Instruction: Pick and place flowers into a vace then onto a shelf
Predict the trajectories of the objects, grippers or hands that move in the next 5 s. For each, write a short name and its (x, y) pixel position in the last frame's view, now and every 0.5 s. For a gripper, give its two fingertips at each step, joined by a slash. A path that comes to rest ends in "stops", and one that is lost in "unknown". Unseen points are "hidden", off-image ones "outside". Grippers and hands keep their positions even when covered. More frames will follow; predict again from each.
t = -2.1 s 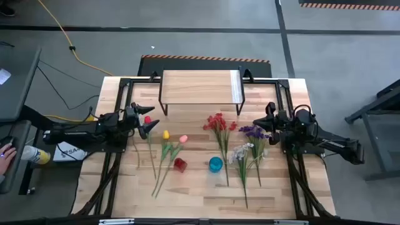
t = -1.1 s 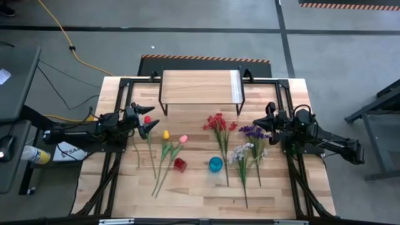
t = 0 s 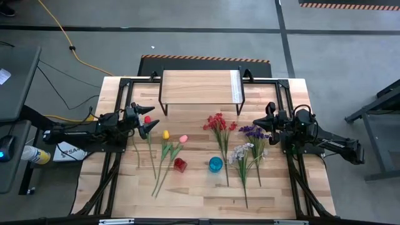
robot's left gripper: (154, 108)/(159, 121) (149, 109)/(146, 121) (138, 100)/(139, 111) (151, 99)/(155, 110) (126, 119)/(139, 123) (127, 123)/(142, 125) (130, 129)/(145, 131) (138, 129)/(151, 130) (141, 133)/(154, 134) (142, 135)/(154, 136) (147, 136)/(154, 136)
robot's right gripper: (253, 121)/(253, 121) (254, 121)/(254, 121) (296, 97)/(296, 97) (332, 96)/(332, 96) (336, 79)/(336, 79) (327, 76)/(327, 76) (317, 77)/(317, 77) (305, 77)/(305, 77) (303, 77)/(303, 77) (301, 78)/(301, 78) (300, 82)/(300, 82)

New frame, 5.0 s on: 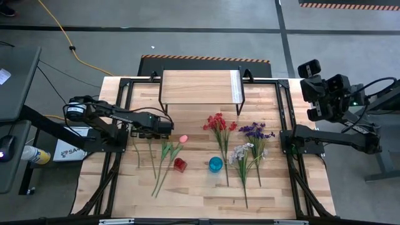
red tulip: (149, 144) (151, 144) (149, 130) (155, 118) (190, 128) (209, 134) (222, 137) (224, 137) (224, 137) (225, 139) (225, 140)
robot's left gripper: (147, 136)/(154, 136) (150, 136)/(150, 136) (140, 134)/(140, 134) (158, 111)/(158, 111) (194, 124)/(194, 125) (214, 138)/(214, 138) (228, 135)/(228, 135) (227, 132)/(228, 133) (226, 133)/(226, 133) (227, 134)/(227, 134) (228, 138)/(229, 139)
robot's right gripper: (300, 82)/(300, 82) (300, 85)/(300, 84) (300, 84)/(300, 84) (299, 84)/(299, 84) (302, 83)/(302, 83) (305, 83)/(305, 83) (309, 80)/(309, 80) (301, 81)/(301, 81) (296, 82)/(296, 82) stops

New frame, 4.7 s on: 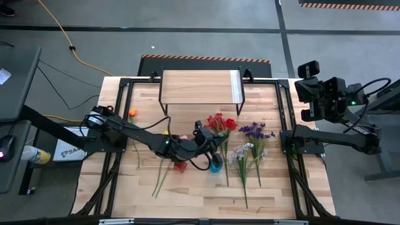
red tulip: (225, 139) (226, 141) (226, 148) (226, 151) (226, 153) (225, 154) (227, 153) (228, 149) stops
robot's left gripper: (227, 135)/(228, 136) (229, 139)/(229, 140) (230, 144)/(231, 147) (230, 148)/(232, 151) (229, 149)/(230, 152) (228, 151)/(230, 154) (226, 148)/(229, 156) (217, 152)/(221, 163) (177, 146)/(186, 154) (145, 142)/(158, 142) (131, 148)/(144, 146)

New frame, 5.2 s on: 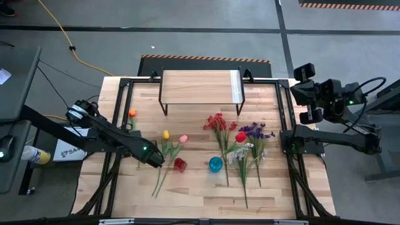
orange tulip: (134, 137) (134, 137) (134, 137) (134, 137) (134, 137) (134, 137) (134, 137) (136, 137) (139, 138) (143, 138) (144, 138)
robot's left gripper: (131, 150)/(143, 147) (132, 151)/(144, 148) (134, 149)/(146, 147) (134, 149)/(146, 147) (134, 149)/(146, 147) (134, 150)/(145, 147) (134, 150)/(145, 147) (136, 151)/(146, 149) (142, 151)/(145, 150) (146, 150)/(148, 149) (140, 147)/(146, 146)

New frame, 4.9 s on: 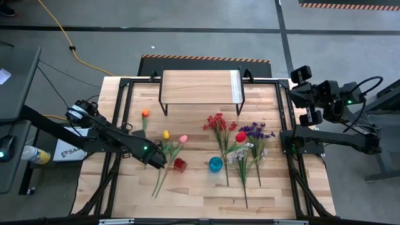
orange tulip: (144, 138) (145, 138) (146, 138) (149, 134) (153, 130) (163, 120) (181, 115) (213, 109) (226, 107) (234, 105) (238, 105)
robot's left gripper: (141, 147)/(146, 146) (142, 151)/(149, 149) (147, 150)/(147, 150) (150, 150)/(150, 150) (147, 148)/(147, 148) (161, 143)/(161, 143) (183, 135)/(183, 135) (210, 129)/(210, 129) (218, 125)/(218, 125) (226, 124)/(226, 124) (231, 124)/(231, 124)
robot's right gripper: (287, 92)/(287, 92) (287, 92)/(287, 92) (287, 92)/(287, 92) (287, 93)/(287, 93) (286, 93)/(286, 93) (279, 95)/(279, 95) (267, 105)/(267, 105) (254, 116)/(254, 116) (257, 118)/(253, 114) (244, 115)/(236, 104) (243, 114)/(236, 104)

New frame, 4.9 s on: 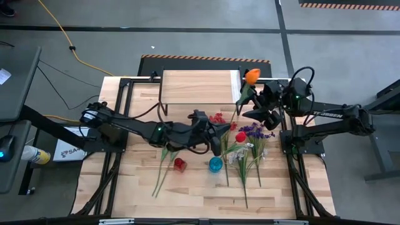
orange tulip: (238, 104) (240, 105) (241, 106) (242, 109) (273, 123) (303, 137) (261, 155) (240, 158) (231, 161) (224, 162) (220, 160)
robot's left gripper: (230, 124)/(230, 124) (232, 125)/(232, 125) (233, 126)/(233, 126) (233, 127)/(233, 127) (230, 132)/(234, 138) (216, 136)/(221, 142) (205, 137)/(210, 142) (190, 136)/(194, 141) (189, 137)/(194, 142) (186, 137)/(191, 142) (183, 137)/(188, 142)
robot's right gripper: (243, 114)/(235, 104) (243, 114)/(236, 104) (241, 111)/(237, 107) (240, 110)/(239, 109) (253, 114)/(253, 114) (298, 142)/(298, 142) (255, 159)/(255, 159) (236, 158)/(236, 158) (229, 159)/(229, 159) (218, 161)/(218, 161) (215, 157)/(215, 157)

